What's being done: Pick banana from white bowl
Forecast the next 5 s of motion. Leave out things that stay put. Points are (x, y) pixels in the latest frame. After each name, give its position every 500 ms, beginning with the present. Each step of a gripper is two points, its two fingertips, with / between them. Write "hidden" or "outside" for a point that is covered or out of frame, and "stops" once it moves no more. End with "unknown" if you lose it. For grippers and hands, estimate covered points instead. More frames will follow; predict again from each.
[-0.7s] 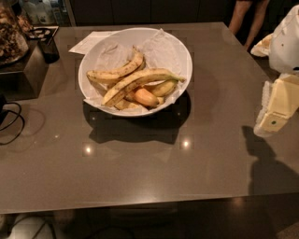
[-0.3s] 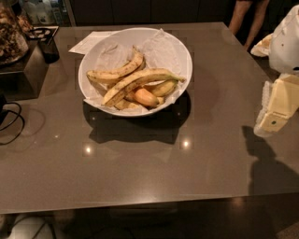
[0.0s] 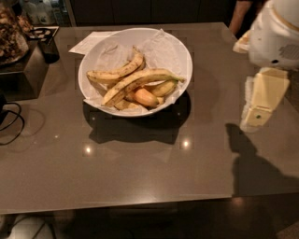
white gripper with beige fingers: (248, 129)/(235, 49) (231, 124)/(213, 47) (215, 115)/(198, 43) (199, 105)/(185, 40) (184, 96)/(173, 40) (168, 87)/(160, 41) (159, 84)/(153, 44) (155, 84)/(150, 49) (153, 87)/(149, 54) (153, 92)/(149, 59) (156, 97)/(153, 66)

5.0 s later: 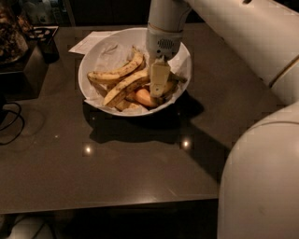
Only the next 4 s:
long spotted yellow banana: (140, 82) (135, 83) (132, 83) (130, 82) (130, 83) (130, 83) (128, 84) (124, 86) (121, 88)
white gripper with beige fingers: (156, 97)/(153, 66) (154, 90)/(152, 74) (151, 87)/(151, 76) (150, 86)/(150, 76) (151, 87)/(151, 76) (152, 87)/(152, 76) (151, 89)/(151, 77) (148, 91)/(148, 80) (145, 94)/(146, 82)

